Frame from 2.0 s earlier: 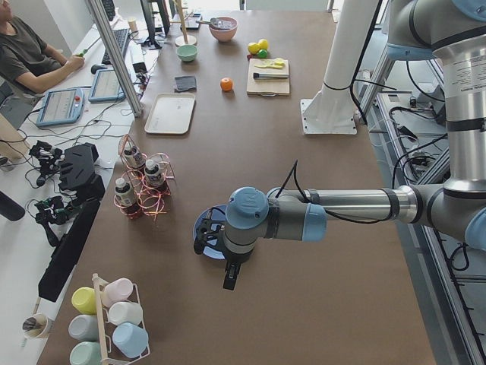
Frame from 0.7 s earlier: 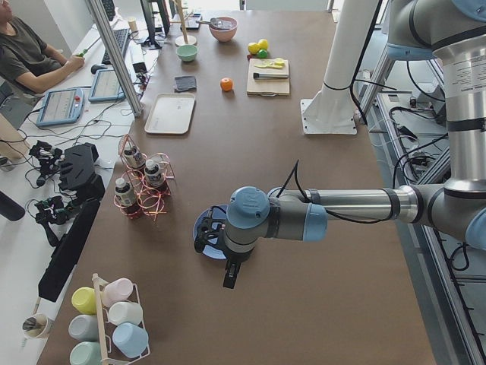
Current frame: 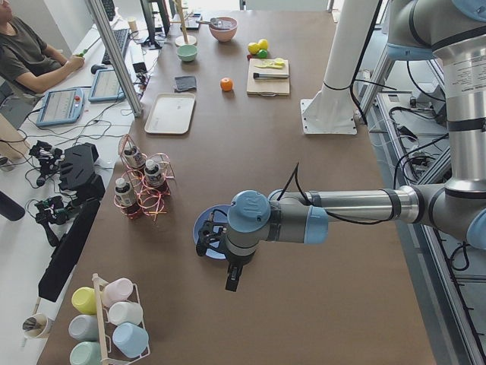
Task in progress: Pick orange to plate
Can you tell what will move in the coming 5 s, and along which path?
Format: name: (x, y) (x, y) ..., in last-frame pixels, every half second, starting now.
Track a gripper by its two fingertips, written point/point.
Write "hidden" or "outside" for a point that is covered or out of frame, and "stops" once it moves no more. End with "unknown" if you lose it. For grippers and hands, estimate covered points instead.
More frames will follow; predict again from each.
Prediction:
blue plate: (222, 232) (222, 232) (222, 232) (222, 232) (222, 232) (222, 232) (222, 232) (222, 232) (223, 231) (223, 230) (221, 191)
robot's left gripper: (231, 284)/(238, 255) (231, 280)/(238, 251) (232, 278)/(239, 249) (232, 278)/(238, 249) (232, 277)/(238, 248) (227, 284)/(232, 256) (218, 282)/(223, 256) (216, 274)/(221, 251) (216, 269)/(221, 248) (217, 257)/(219, 250) (212, 218)/(212, 216)
robot's right gripper: (244, 8)/(241, 2) (245, 8)/(241, 2) (245, 8)/(242, 2) (245, 9)/(242, 3) (245, 9)/(242, 3) (245, 9)/(241, 3) (245, 11)/(241, 5) (245, 12)/(241, 7) (245, 13)/(241, 7) (245, 13)/(240, 7) (239, 16)/(234, 12)

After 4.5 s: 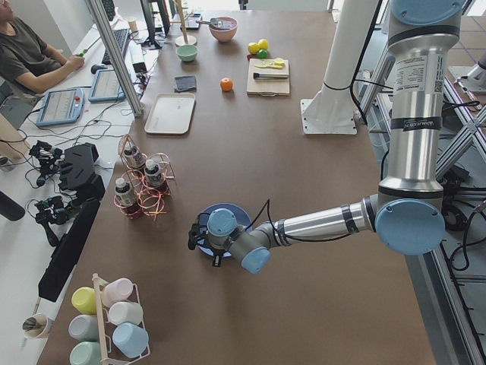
blue plate: (223, 230) (221, 191) (220, 153) (230, 128) (238, 114) (241, 113) stops
robot's left gripper: (217, 257)/(219, 250) (212, 218)/(212, 216) (220, 166)/(220, 165) (236, 136)/(236, 135) (244, 129)/(244, 128) (247, 128)/(247, 127) (247, 127)/(247, 125) (249, 131)/(245, 117) (244, 134)/(240, 119) stops
robot's right gripper: (245, 13)/(240, 7) (239, 16)/(234, 12) (233, 35)/(230, 31) (238, 64)/(235, 57) (236, 81)/(234, 74) (230, 90)/(228, 81) (227, 92)/(226, 85) (226, 91)/(226, 85) (239, 105)/(239, 99) (243, 116)/(243, 109) (242, 116)/(242, 107)

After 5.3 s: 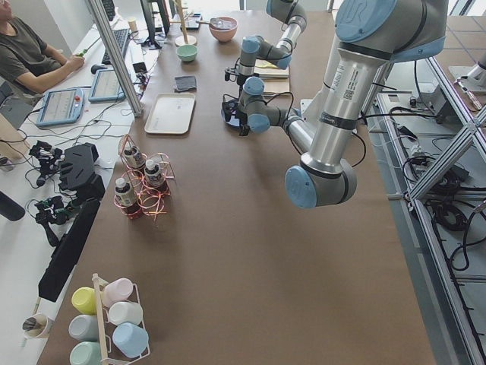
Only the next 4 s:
robot's left gripper: (236, 137)/(233, 121) (216, 151)/(216, 134) (201, 189)/(207, 169) (203, 235)/(212, 210) (208, 253)/(217, 226) (213, 261)/(222, 233) (217, 265)/(225, 237) (213, 265)/(222, 237) (216, 270)/(224, 242)
robot's right gripper: (236, 103)/(236, 95) (233, 65)/(232, 59) (234, 32)/(231, 27) (237, 17)/(232, 11) (241, 9)/(237, 3) (243, 9)/(239, 4) stops

